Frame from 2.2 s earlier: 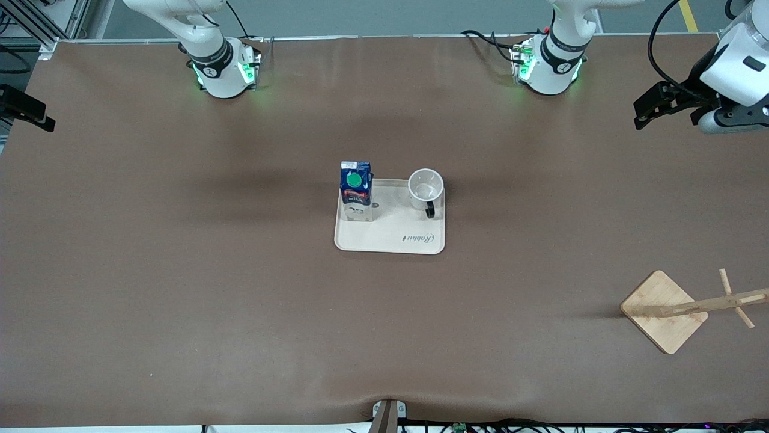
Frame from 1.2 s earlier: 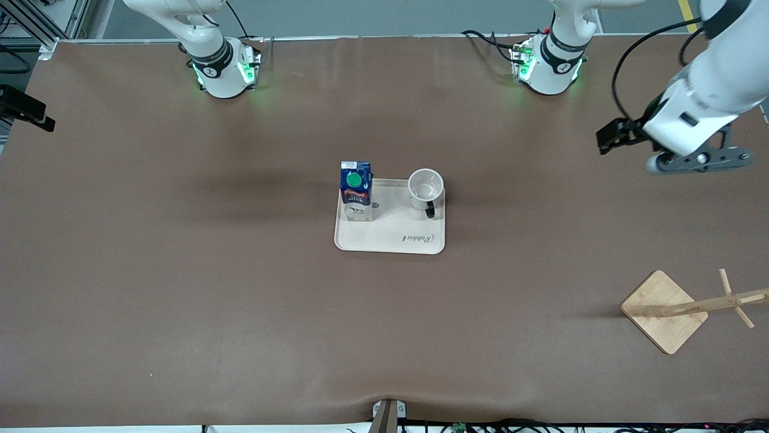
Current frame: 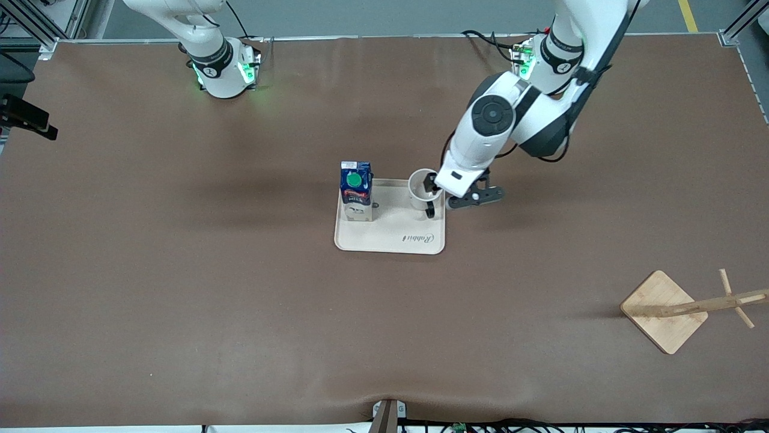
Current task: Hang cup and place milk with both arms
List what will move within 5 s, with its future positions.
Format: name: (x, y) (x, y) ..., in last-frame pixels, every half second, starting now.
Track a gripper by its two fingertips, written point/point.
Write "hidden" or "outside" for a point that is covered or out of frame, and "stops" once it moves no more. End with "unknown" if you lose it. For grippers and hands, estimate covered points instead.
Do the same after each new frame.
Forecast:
white smiley mug: (425, 191) (425, 191) (422, 193) (451, 203) (524, 218) (597, 234) (674, 247) (709, 258) (710, 269) (715, 274) (719, 289)
robot's left gripper: (434, 190)/(465, 184) (425, 184)/(449, 181) (434, 187)/(438, 186) (437, 193)/(439, 193) (499, 208)/(501, 207) (603, 227)/(606, 226) (704, 242)/(707, 241) (728, 252)/(730, 251) (725, 265)/(727, 264) (731, 267)/(733, 266) (736, 266)/(738, 266)
robot's right gripper: (2, 134)/(54, 135) (6, 140)/(57, 142) (6, 148)/(57, 149) (43, 168)/(88, 169) (120, 165)/(163, 166) (218, 168)/(260, 163) (289, 172)/(329, 167) (324, 177)/(361, 172) (340, 177)/(376, 173) (340, 177)/(375, 173) (344, 181)/(371, 178)

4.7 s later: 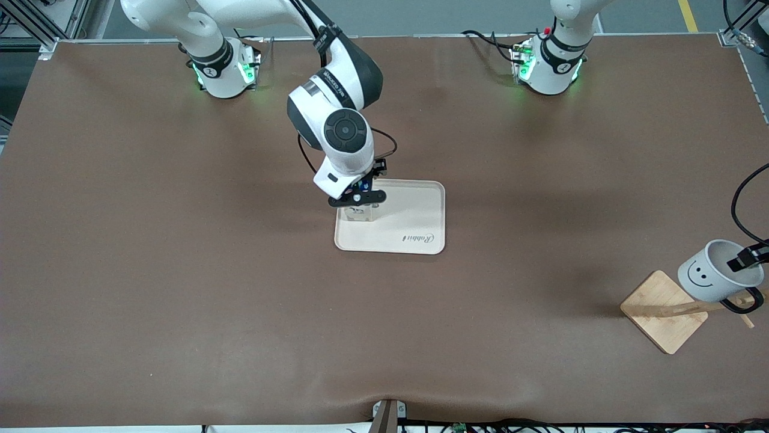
white smiley mug: (719, 273) (719, 301) (720, 289) (721, 306) (722, 307) (722, 308) (719, 299) (719, 296) (721, 304) (720, 302) (719, 297)
blue and white milk carton: (356, 191) (356, 198) (275, 208) (172, 216) (161, 216) (149, 215) (148, 215) (150, 211) stops
robot's left gripper: (733, 267)/(735, 266) (731, 267)/(740, 264) (705, 254)/(739, 247) (672, 213)/(718, 204) (662, 187)/(712, 180) (658, 154)/(711, 148) (651, 134)/(704, 128) (652, 126)/(705, 121) stops
robot's right gripper: (340, 179)/(373, 175) (342, 183)/(369, 181) (257, 185)/(286, 188) (147, 203)/(173, 206) (108, 206)/(131, 207) (121, 204)/(142, 205) (121, 204)/(143, 205) (117, 204)/(148, 204) stops

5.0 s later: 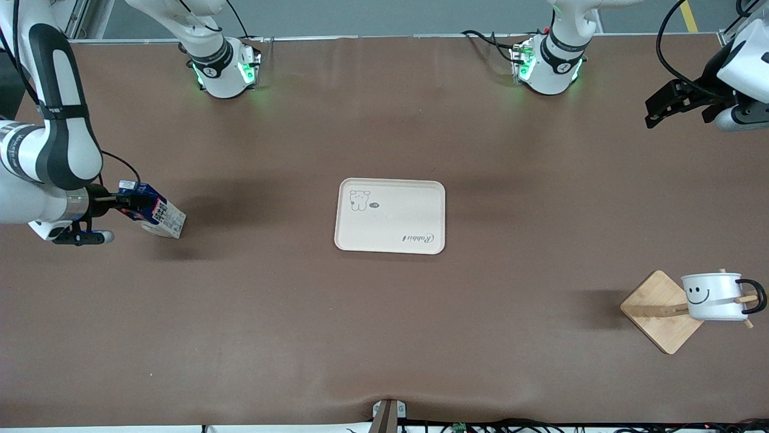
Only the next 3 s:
robot's right gripper: (120, 201)/(151, 200) (116, 203)/(147, 203) (70, 219)/(108, 216) (24, 191)/(72, 183) (26, 115)/(74, 112) (23, 115)/(75, 112) (8, 118)/(64, 116)

